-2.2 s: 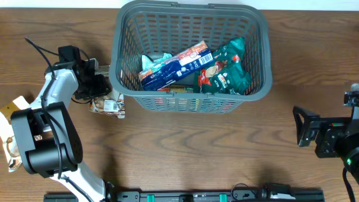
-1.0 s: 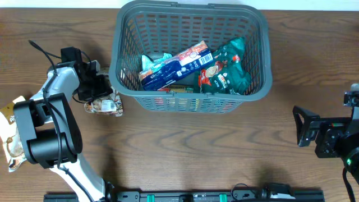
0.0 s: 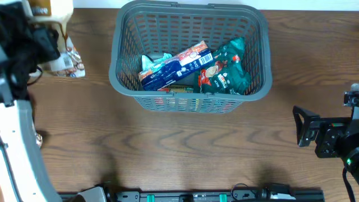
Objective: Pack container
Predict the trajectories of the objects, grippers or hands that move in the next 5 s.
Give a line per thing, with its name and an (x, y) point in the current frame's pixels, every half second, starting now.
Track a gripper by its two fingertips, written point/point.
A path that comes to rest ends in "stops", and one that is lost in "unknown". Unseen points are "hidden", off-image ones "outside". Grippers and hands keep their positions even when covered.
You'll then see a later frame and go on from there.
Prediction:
cream and brown snack pouch: (57, 34) (101, 40) (145, 46) (190, 52) (186, 62) (182, 72) (181, 75) (183, 74) stops
robot's left gripper: (46, 32)/(48, 32) (96, 2)/(98, 3) (162, 12)/(164, 14) (185, 54)/(186, 55) (176, 67)/(177, 68) (176, 79)/(177, 80) (171, 74)/(183, 86) (172, 63)/(186, 77) (149, 21)/(176, 42) (30, 43)/(73, 38) outside/(35, 73)

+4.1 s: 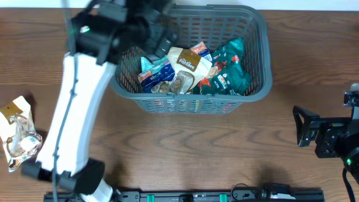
cream and brown snack pouch: (18, 133) hidden hidden hidden (18, 133) (18, 133) (18, 133) (18, 133) (18, 133) (22, 130) (22, 125)
robot's left gripper: (132, 14)/(163, 33) (15, 62)/(58, 51) (0, 97)/(38, 77) (11, 152)/(45, 128) (26, 158)/(51, 132) (5, 160)/(28, 133) (24, 147)/(51, 130) (14, 144)/(43, 129) (15, 147)/(41, 131) (28, 133)/(30, 132) (33, 129)/(33, 128)

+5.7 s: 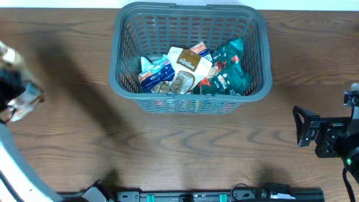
cream and brown snack pouch: (15, 82) (67, 69) (98, 61) (98, 61) (98, 61) (98, 61) (98, 61) (98, 66) (93, 74) (79, 66) (67, 33)
robot's left gripper: (15, 75)/(15, 75) (43, 30)/(44, 30) (50, 60)/(75, 47) (87, 61)/(101, 42) (103, 69)/(116, 48) (101, 74)/(113, 53) (103, 70)/(113, 49) (108, 69)/(110, 66) (100, 78)/(100, 77) (70, 63)/(71, 62) (46, 18)/(47, 17)

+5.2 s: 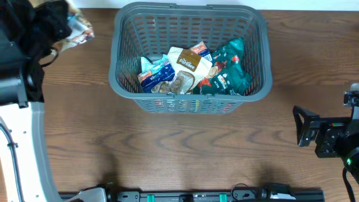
cream and brown snack pouch: (63, 20) (105, 25) (147, 30) (160, 44) (156, 56) (156, 63) stops
robot's left gripper: (61, 7)/(62, 6) (128, 7)/(129, 7) (170, 25)/(171, 25) (165, 52)/(166, 52) (157, 53)/(158, 53) (148, 52)/(175, 56) (153, 44)/(180, 48) (103, 23)/(141, 27) (74, 33)/(115, 33) stops

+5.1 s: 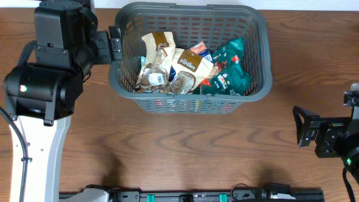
robot's left gripper: (74, 33)/(115, 33) (73, 32)/(115, 32) outside/(50, 62) (23, 96)/(66, 84) (54, 102)/(86, 91) (62, 113)/(92, 102) (71, 117)/(96, 106) (77, 119)/(99, 107) (82, 120)/(100, 108) stops

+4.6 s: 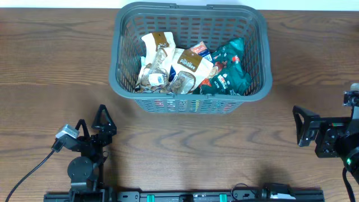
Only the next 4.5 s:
robot's right gripper: (299, 108)/(347, 107) (299, 108)/(347, 107) (299, 108)/(347, 107) (299, 108)/(347, 107) (307, 92)/(358, 90) (328, 38)/outside (279, 61)/(323, 55) (264, 93)/(302, 89) (255, 109)/(287, 106) (253, 112)/(284, 110)

